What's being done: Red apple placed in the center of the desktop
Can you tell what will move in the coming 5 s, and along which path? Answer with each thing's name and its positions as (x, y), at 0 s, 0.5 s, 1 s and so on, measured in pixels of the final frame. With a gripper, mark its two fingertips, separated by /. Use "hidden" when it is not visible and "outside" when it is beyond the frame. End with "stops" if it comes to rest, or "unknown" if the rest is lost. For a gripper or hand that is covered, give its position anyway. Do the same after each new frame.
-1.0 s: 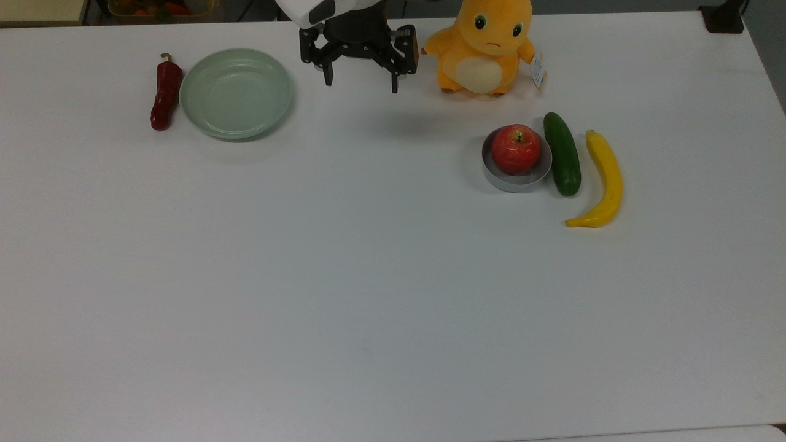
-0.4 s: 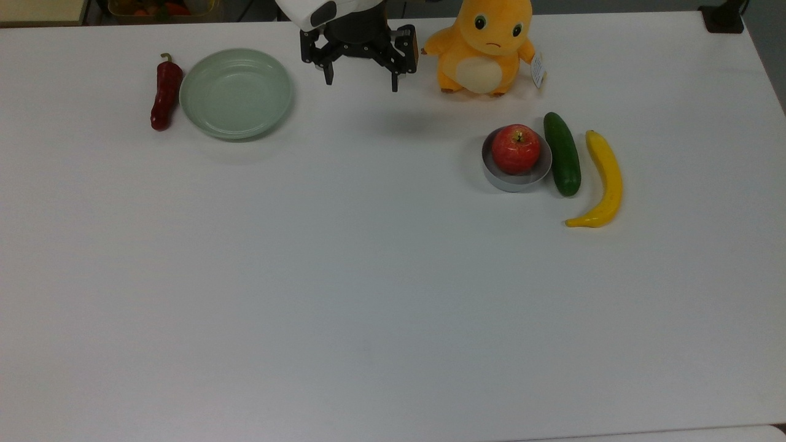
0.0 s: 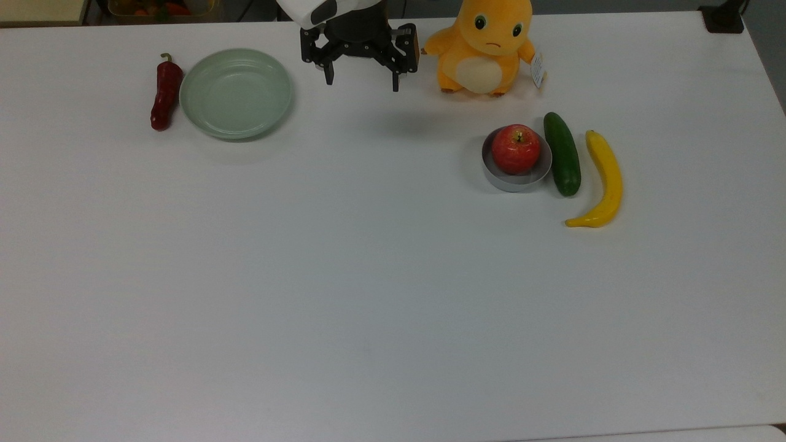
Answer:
red apple: (516, 150) (516, 150) (516, 150) (516, 150) (516, 150) (518, 153) (519, 160) (512, 165) (438, 180) (371, 191) (357, 198)
gripper: (333, 80)/(393, 87) (393, 116)/(453, 125) (492, 116)/(551, 118) (500, 134)/(553, 136) (496, 142)/(546, 144) (501, 150)/(540, 152) (500, 157)/(540, 160) (491, 160)/(535, 164) (418, 174)/(462, 183) (347, 182)/(389, 195) (340, 188)/(380, 201)

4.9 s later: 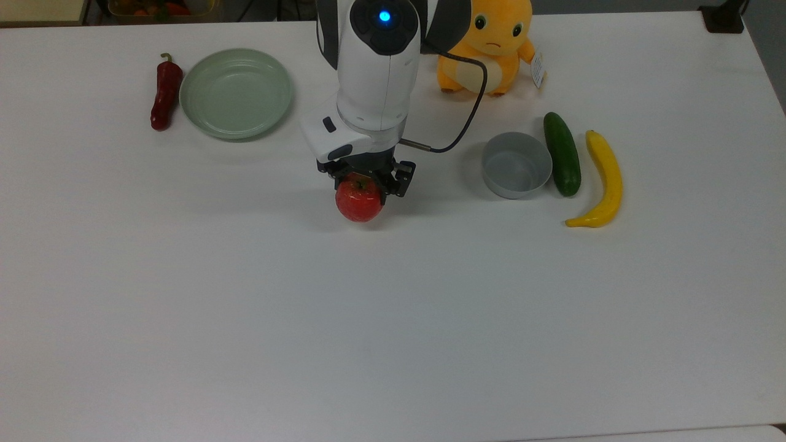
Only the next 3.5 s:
red apple: (359, 196) (350, 204) (348, 210) stops
gripper: (340, 187)/(381, 200) (332, 195)/(372, 208) (328, 200)/(369, 214) (323, 198)/(374, 215) (338, 150)/(395, 166) (334, 64)/(396, 76) (311, 61)/(373, 73) (307, 61)/(369, 72)

